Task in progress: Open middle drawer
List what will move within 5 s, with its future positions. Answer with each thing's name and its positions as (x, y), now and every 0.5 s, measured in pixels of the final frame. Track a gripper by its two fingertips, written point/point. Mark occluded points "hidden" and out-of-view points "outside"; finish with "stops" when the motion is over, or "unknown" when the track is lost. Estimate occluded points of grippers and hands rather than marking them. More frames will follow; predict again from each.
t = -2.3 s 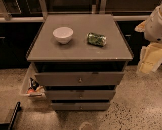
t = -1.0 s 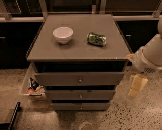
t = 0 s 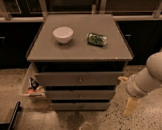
robot gripper: (118, 78)/(124, 117) (115, 81)/(121, 117) (111, 83)/(118, 118) (108, 85)/(115, 119) (105, 85)/(112, 118) (105, 86)/(112, 119) (103, 87)/(109, 119) (100, 89)/(107, 119) (98, 90)/(105, 119) (97, 90)/(104, 118) (96, 89)/(103, 116)

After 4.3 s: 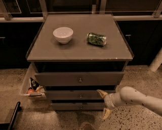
gray middle drawer: (80, 92) (80, 92) (80, 92) (80, 92) (80, 92) (80, 92) (80, 93) (80, 96) stops
robot gripper: (97, 90)/(104, 119) (96, 89)/(103, 117) (96, 88)/(102, 114) (96, 88)/(101, 112) (96, 88)/(100, 110) (95, 88)/(99, 109) (96, 89)/(97, 104) (96, 93)/(96, 102) (96, 95)/(96, 103) (95, 94)/(96, 103) (95, 93)/(97, 105)

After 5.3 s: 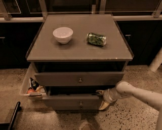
gray middle drawer: (80, 96) (80, 98) (80, 102) (80, 102) (80, 103) (80, 103) (80, 103) (80, 103) (80, 104) (79, 105) (79, 107)
robot gripper: (96, 91)/(99, 109) (98, 96)/(99, 108) (99, 103)/(100, 110) (99, 104)/(100, 111) (99, 105)/(100, 112) (101, 102)/(104, 120) (105, 99)/(109, 129) (105, 105)/(107, 127) (105, 107)/(106, 121) (105, 109)/(105, 118) (105, 111)/(106, 118)

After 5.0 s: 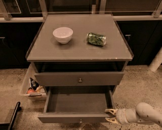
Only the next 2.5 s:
robot gripper: (105, 111)/(106, 118) (105, 111)/(106, 118) (105, 111)/(106, 123) (105, 109)/(109, 128) (106, 102)/(113, 129) (107, 100)/(116, 129)

